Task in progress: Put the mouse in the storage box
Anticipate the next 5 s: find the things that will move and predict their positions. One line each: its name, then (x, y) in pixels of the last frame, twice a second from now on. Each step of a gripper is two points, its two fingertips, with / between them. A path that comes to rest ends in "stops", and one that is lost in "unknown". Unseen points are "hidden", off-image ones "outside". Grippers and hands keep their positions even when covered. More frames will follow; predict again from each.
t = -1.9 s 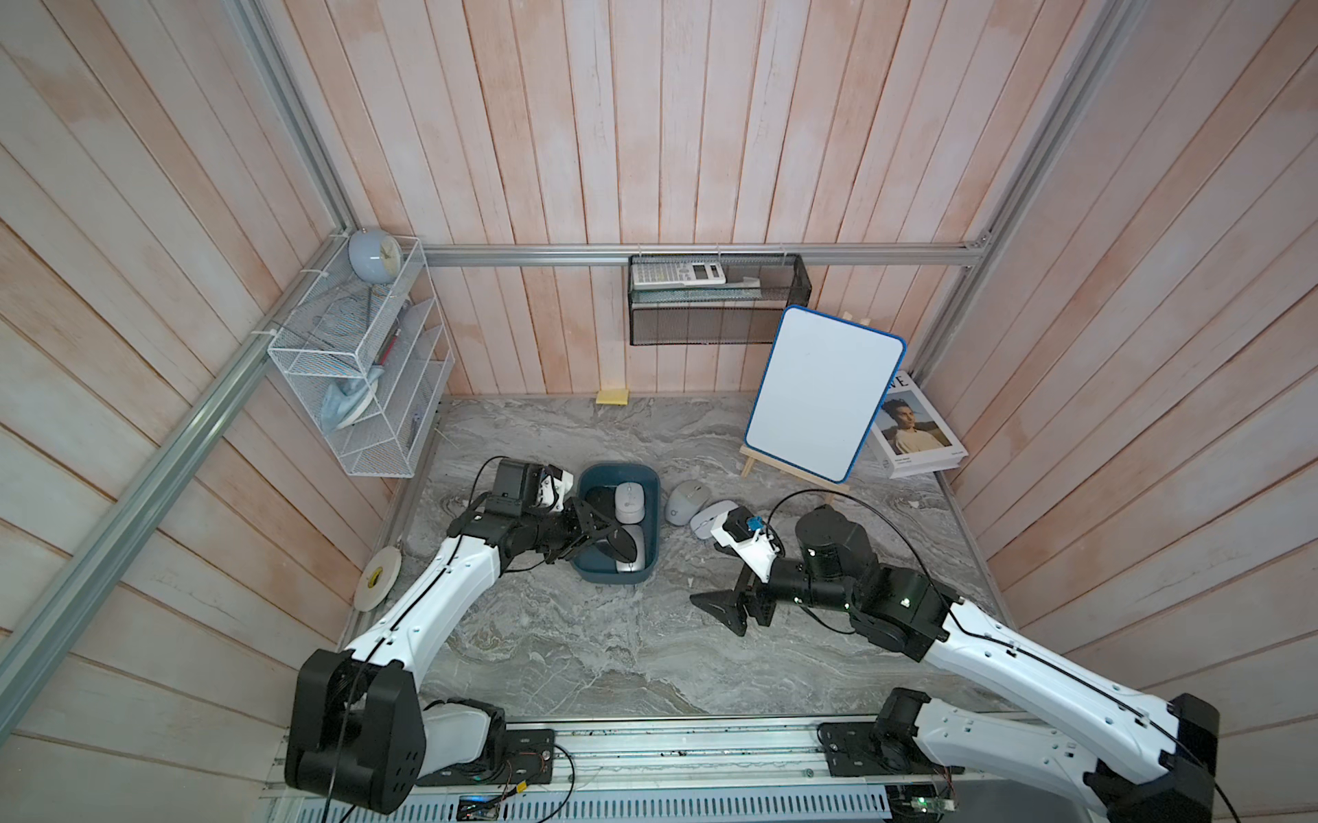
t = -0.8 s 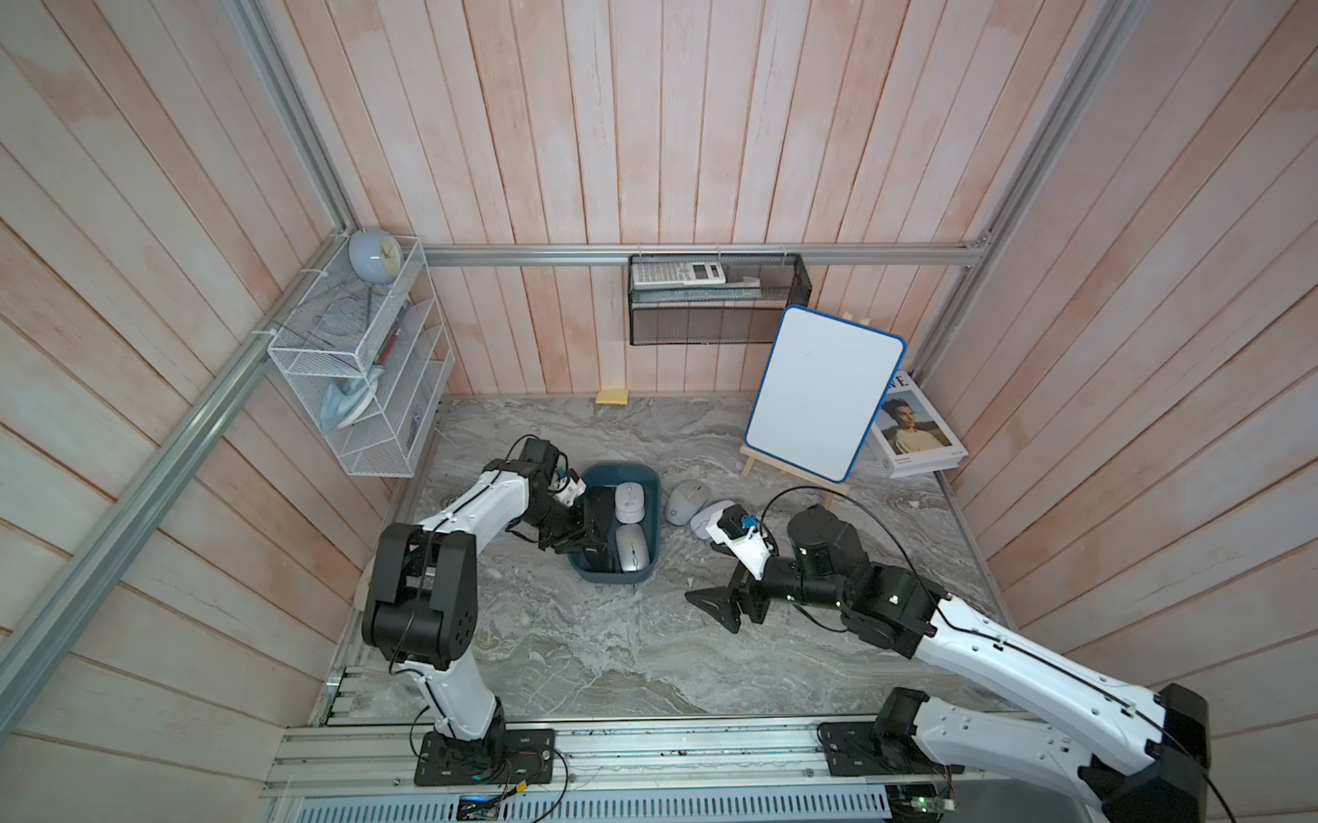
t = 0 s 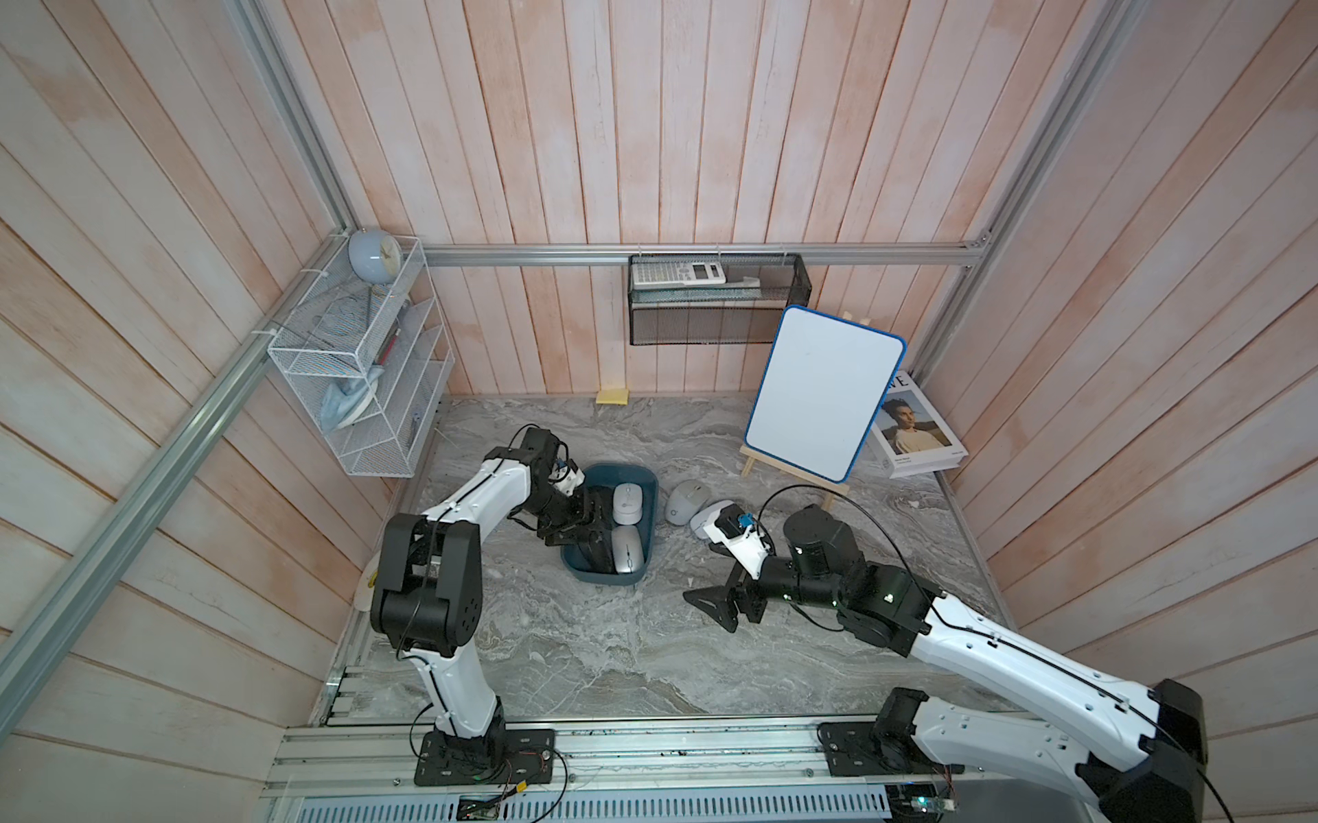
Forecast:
robot's left gripper: (581, 540)/(611, 528) (567, 530)/(600, 519) (552, 528)/(587, 514) (552, 570)/(584, 552) stops
robot's right gripper: (685, 595)/(709, 548) (685, 594)/(710, 547) (722, 521)/(768, 511) (729, 512)/(776, 525) (710, 513)/(754, 531) (707, 509)/(747, 532) (703, 503)/(741, 528) (704, 505)/(739, 528) (704, 511)/(735, 531) (708, 515)/(733, 529) (693, 525)/(723, 525)

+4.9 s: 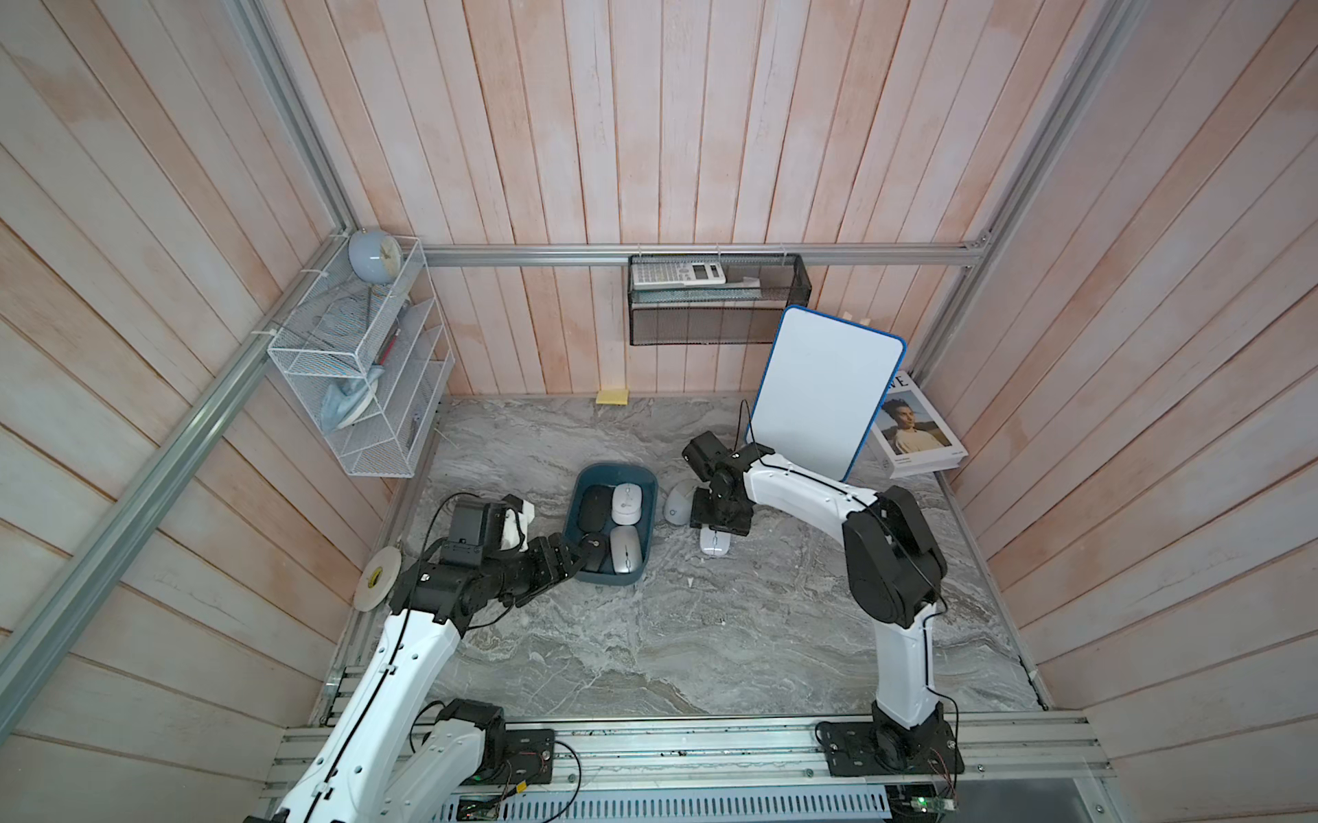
white mouse: (715, 535) (669, 551) (667, 580) (668, 582) (669, 584) (654, 559) (638, 534) (622, 508) (622, 499) (622, 491) (623, 488)
robot's left gripper: (555, 576)/(587, 557) (581, 537)/(608, 516) (628, 572)/(655, 557) (648, 588)/(664, 582) (658, 589)/(666, 586) (661, 584)/(669, 581) (626, 537)/(632, 532) (607, 507)/(613, 500) (607, 485)/(613, 478) stops
robot's right gripper: (699, 525)/(728, 529) (667, 580)/(689, 554) (663, 609)/(676, 575) (660, 613)/(672, 578) (661, 614)/(673, 580) (656, 623)/(674, 567) (697, 584)/(731, 531) (701, 569)/(739, 523) stops

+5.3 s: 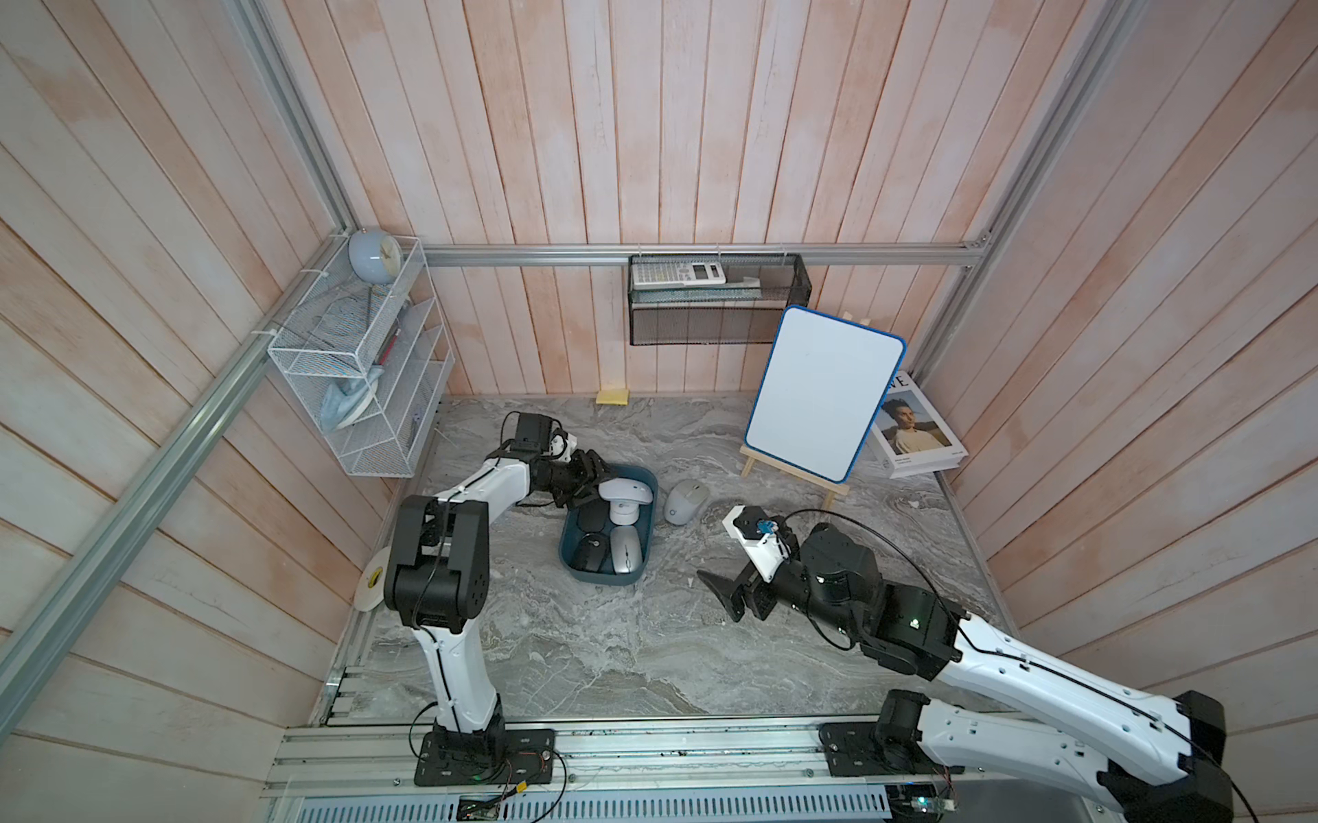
robot's left gripper: (599, 493)/(618, 474) (571, 487)/(600, 467) (544, 546)/(577, 525) (539, 569)/(573, 547) stops
robot's right gripper: (699, 572)/(736, 526) (699, 538)/(744, 512) (704, 501)/(750, 513) (693, 492)/(730, 514) (675, 489)/(711, 515) (670, 488)/(705, 515) (672, 493)/(698, 513) (678, 495)/(705, 509) (691, 501)/(724, 504) (671, 506)/(714, 500) (678, 520)/(719, 513)

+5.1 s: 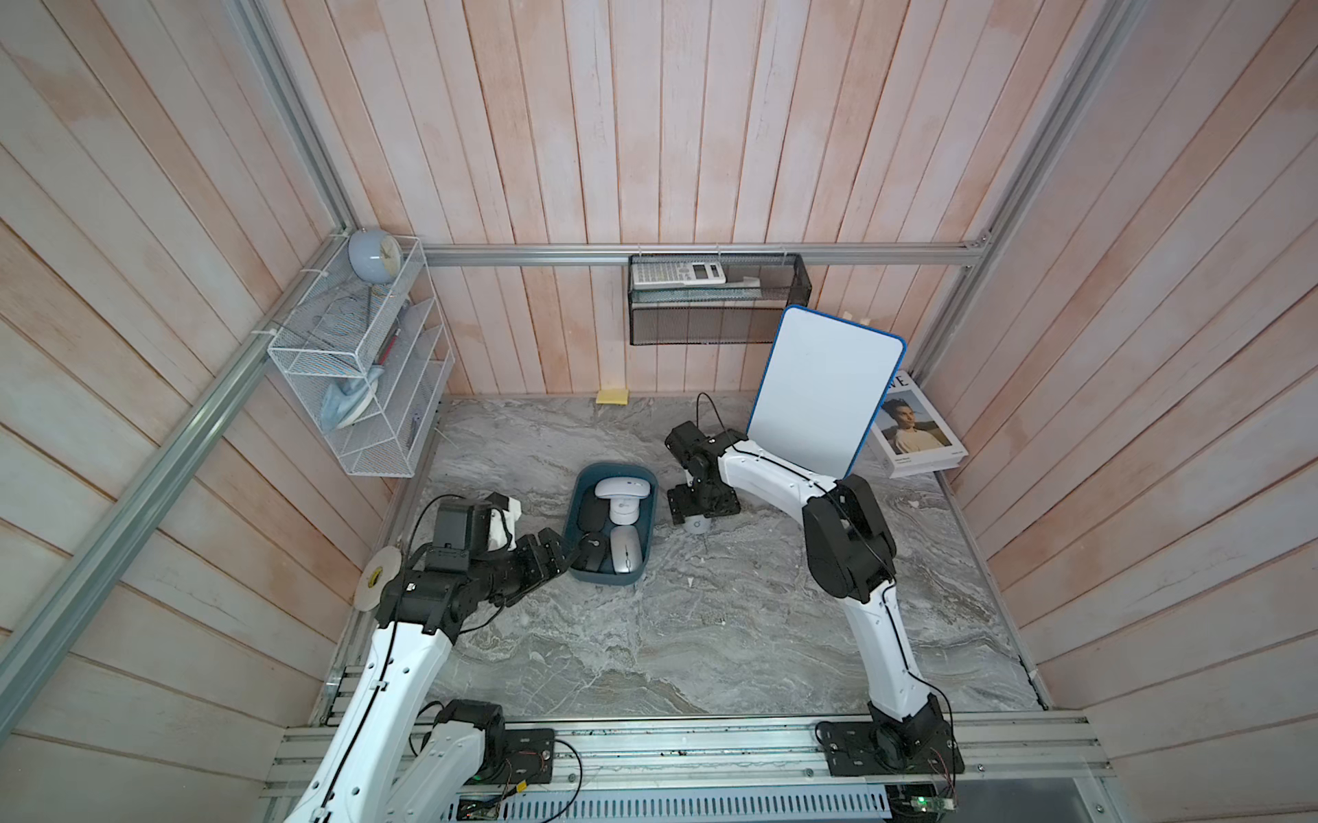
grey mouse: (696, 510) (699, 511) (704, 510) (680, 535) (655, 571) (650, 585) (649, 586) (648, 584) (635, 563) (620, 535) (614, 516)
robot's left gripper: (545, 573)/(578, 551) (545, 573)/(578, 551) (545, 573)/(578, 551) (552, 567)/(584, 544) (599, 566)/(622, 549) (632, 582)/(651, 571) (642, 584)/(654, 575) (643, 580)/(653, 573) (624, 554)/(633, 544) (609, 528)/(617, 515) (606, 513)/(616, 501)
robot's right gripper: (678, 521)/(717, 514) (679, 517)/(712, 513) (685, 516)/(716, 512) (669, 538)/(698, 519) (649, 606)/(666, 568) (642, 615)/(655, 576) (636, 611)/(650, 572) (633, 616)/(653, 561) (655, 604)/(680, 548) (682, 596)/(709, 545) (683, 600)/(710, 550)

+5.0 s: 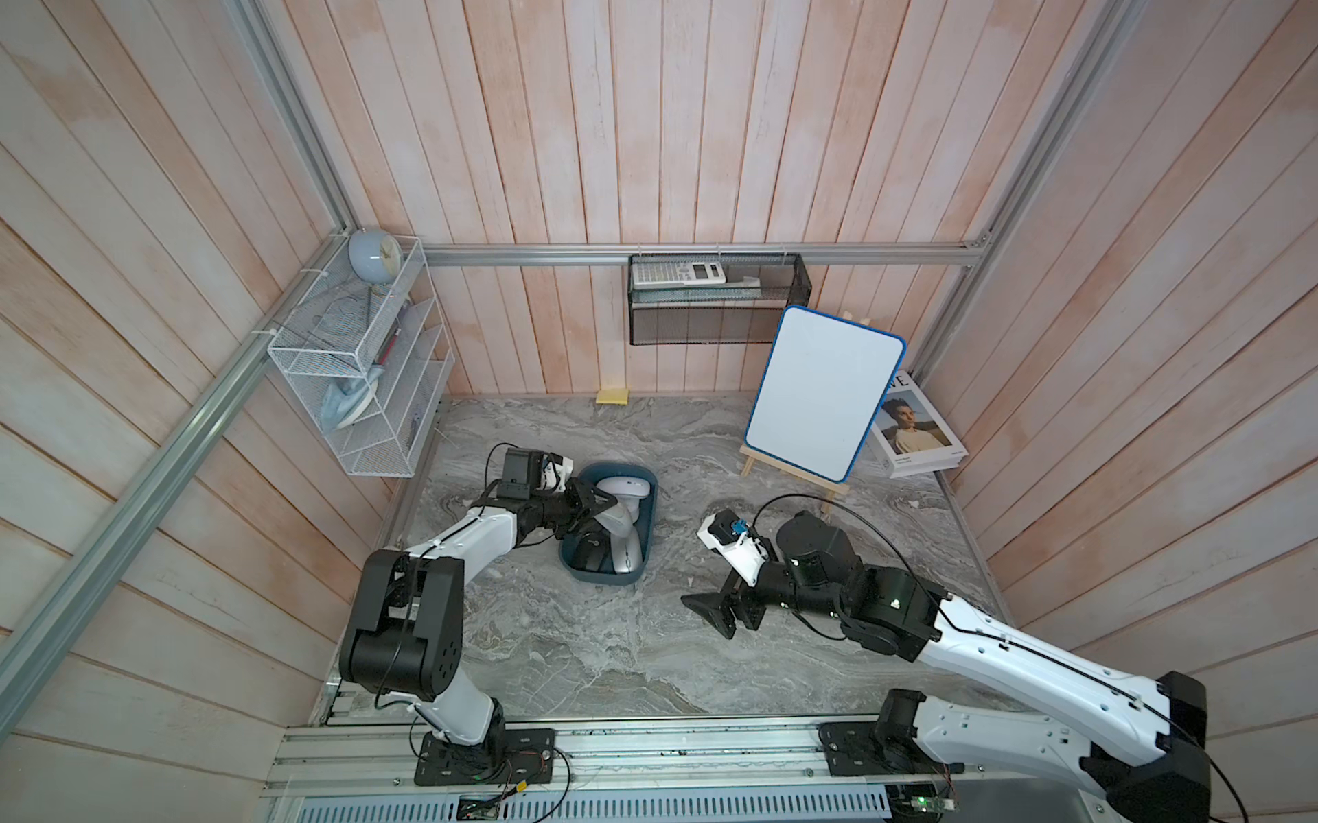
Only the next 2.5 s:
robot's left gripper: (606, 513)/(616, 501) (612, 513)/(621, 501) (597, 513)/(624, 485) (493, 473)/(539, 449) (458, 533)/(512, 516) (472, 521)/(523, 511)
robot's right gripper: (683, 600)/(710, 550) (681, 600)/(709, 551) (681, 601)/(708, 552) (734, 513)/(785, 491) (847, 528)/(902, 535) (860, 522)/(902, 534)

